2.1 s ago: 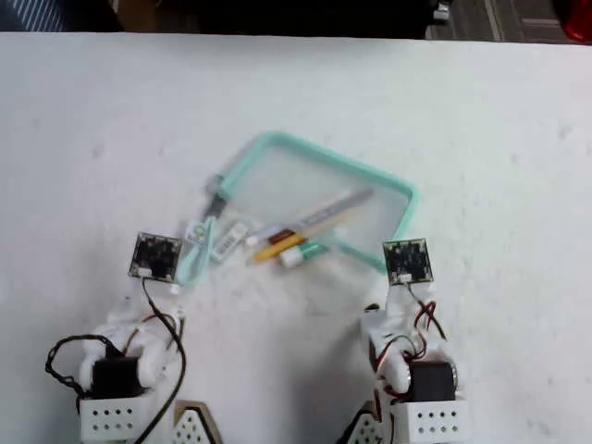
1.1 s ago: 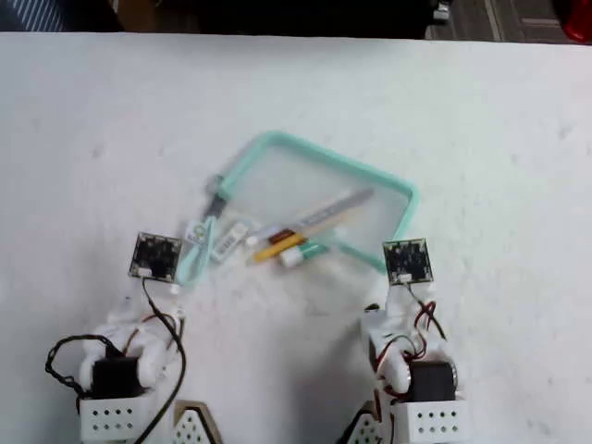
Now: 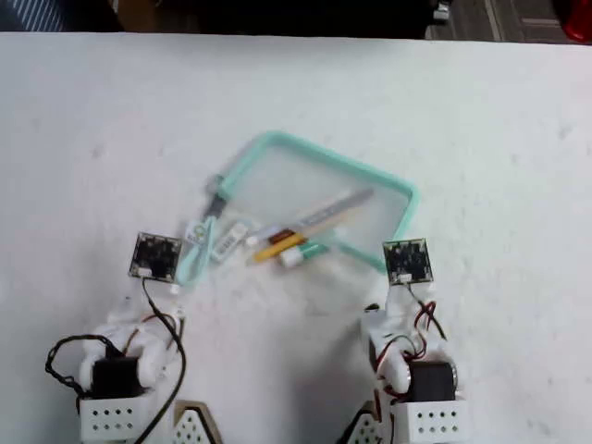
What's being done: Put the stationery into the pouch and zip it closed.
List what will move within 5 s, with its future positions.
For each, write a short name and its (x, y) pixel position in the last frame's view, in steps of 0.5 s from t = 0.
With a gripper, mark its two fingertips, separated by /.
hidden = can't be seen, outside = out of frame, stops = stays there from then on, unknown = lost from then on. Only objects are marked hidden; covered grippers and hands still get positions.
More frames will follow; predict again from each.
left gripper: (154, 280)/(165, 282) (154, 280)/(165, 282) (154, 280)/(165, 282) (154, 280)/(165, 282) (154, 278)/(165, 280) (154, 265)/(164, 266) (154, 252)/(164, 253) (152, 257)/(162, 258) (137, 253)/(146, 254) (111, 223)/(117, 223) (133, 216)/(142, 216)
right gripper: (376, 303)/(388, 302) (376, 303)/(388, 302) (376, 303)/(388, 302) (373, 304)/(385, 302) (360, 302)/(371, 298) (351, 284)/(363, 280) (342, 266)/(354, 263) (301, 239)/(320, 226) (299, 257)/(317, 241) stops

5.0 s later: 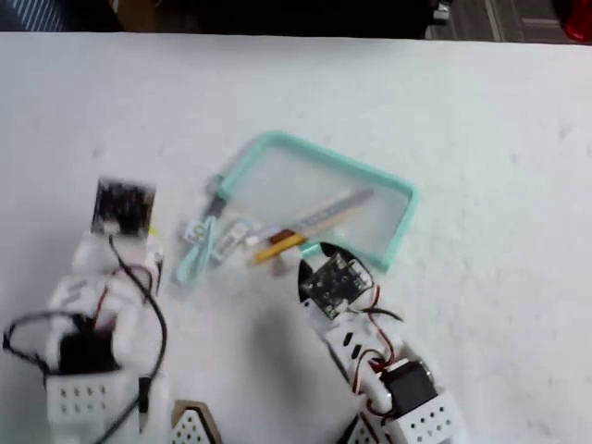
translucent teal-edged zipper pouch: (314, 203) (314, 203) (314, 203) (314, 203) (314, 203) (312, 201) (309, 198) (306, 194) (304, 168) (303, 137) (316, 147)
left gripper: (133, 216)/(142, 216) (111, 209)/(121, 208) (103, 214)/(113, 212) (102, 216)/(112, 214) (102, 216)/(112, 214) (102, 216)/(112, 214) (102, 216)/(112, 214) (102, 216)/(112, 214) (103, 215)/(113, 213) (105, 215)/(115, 213) (131, 212)/(150, 212)
right gripper: (302, 259)/(319, 242) (297, 265)/(314, 248) (274, 266)/(290, 249) (243, 262)/(259, 244) (212, 221)/(228, 205) (211, 199)/(229, 191) (209, 191)/(222, 185) (216, 176)/(226, 172) (234, 136)/(244, 132) (253, 90)/(265, 86) (279, 90)/(291, 87)

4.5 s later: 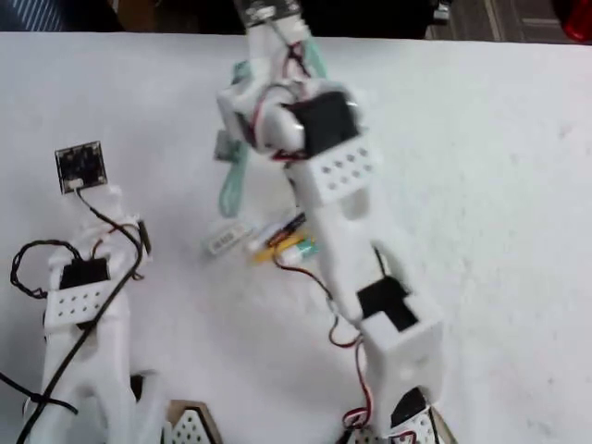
translucent teal-edged zipper pouch: (303, 137) (316, 147) (328, 158) (340, 168) (323, 181) (306, 179) (291, 180) (276, 184) (280, 190) (309, 209) (310, 223)
left gripper: (105, 215)/(115, 213) (131, 212)/(150, 212) (158, 209)/(185, 211) (185, 206)/(220, 210) (190, 209)/(229, 217) (192, 212)/(232, 220) (189, 214)/(231, 221) (184, 215)/(230, 223) (180, 216)/(229, 224) (179, 216)/(229, 223) (190, 219)/(239, 231)
right gripper: (253, 90)/(265, 86) (279, 90)/(291, 87) (305, 91)/(318, 87) (331, 92)/(344, 88) (290, 144)/(302, 139) (294, 166)/(305, 159) (307, 162)/(320, 152) (321, 153)/(336, 141) (338, 143)/(357, 130) (345, 149)/(363, 138) (339, 164)/(354, 153)

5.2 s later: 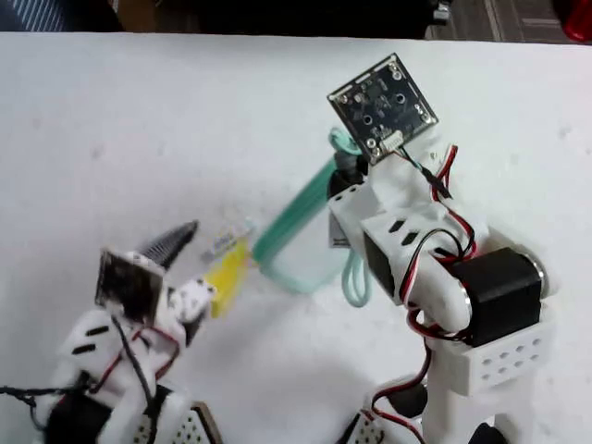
translucent teal-edged zipper pouch: (312, 227) (316, 230) (320, 233) (307, 243) (282, 259) (280, 261) (284, 260) (289, 259) (289, 256) (287, 252) (286, 249)
left gripper: (197, 221)/(246, 237) (234, 227)/(273, 245) (271, 233)/(299, 252) (269, 238)/(301, 262) (242, 242)/(285, 273) (239, 242)/(283, 280) (241, 241)/(285, 288) (244, 240)/(286, 295) (244, 244)/(280, 291) (244, 250)/(271, 285) (243, 256)/(263, 279)
right gripper: (339, 167)/(353, 157) (329, 171)/(343, 161) (318, 175)/(333, 165) (307, 199)/(321, 189) (296, 238)/(306, 227) (287, 255)/(297, 243) (280, 268)/(289, 254) (272, 281)/(281, 265) (279, 270)/(287, 255) (288, 253)/(297, 241) (298, 236)/(307, 226)

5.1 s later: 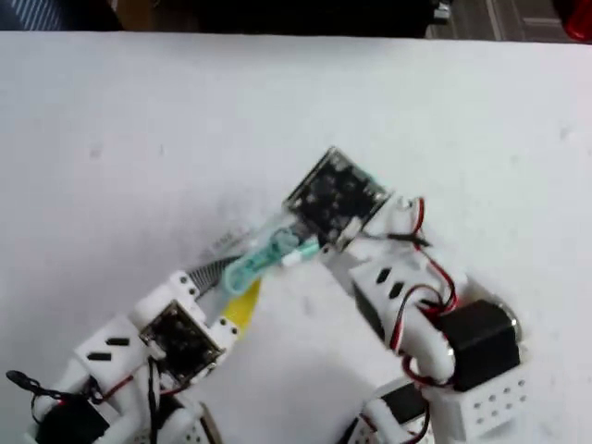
translucent teal-edged zipper pouch: (286, 248) (281, 249) (276, 251) stops
right gripper: (300, 233)/(309, 223) (319, 259)/(341, 225) (337, 284)/(373, 228) (340, 289)/(363, 251) (322, 294)/(338, 256) (297, 308)/(320, 240) (293, 317)/(317, 250) (287, 314)/(317, 236) (274, 309)/(308, 221) (268, 302)/(302, 216) (266, 284)/(296, 212)

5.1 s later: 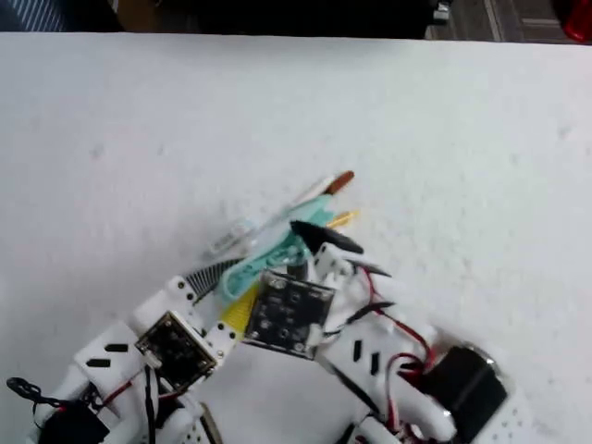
translucent teal-edged zipper pouch: (274, 252) (274, 255) (273, 254) (274, 250) (275, 245) (277, 244) (278, 243) (255, 226) (195, 187) (81, 185) (84, 191)
left gripper: (244, 258)/(260, 280) (241, 258)/(263, 286) (237, 257)/(266, 292) (236, 259)/(261, 286) (235, 260)/(256, 280) (235, 261)/(255, 278) (235, 261)/(255, 277) (213, 245)/(236, 256) (158, 207)/(189, 205) (41, 207)/(68, 193) (45, 203)/(68, 192)
right gripper: (265, 280)/(290, 221) (271, 266)/(278, 249) (274, 255)/(281, 239) (291, 232)/(298, 218) (307, 210)/(315, 197) (316, 201)/(331, 183) (323, 196)/(347, 171) (335, 210)/(370, 174) (353, 253)/(404, 199) (319, 229)/(366, 186) (239, 190)/(272, 154)

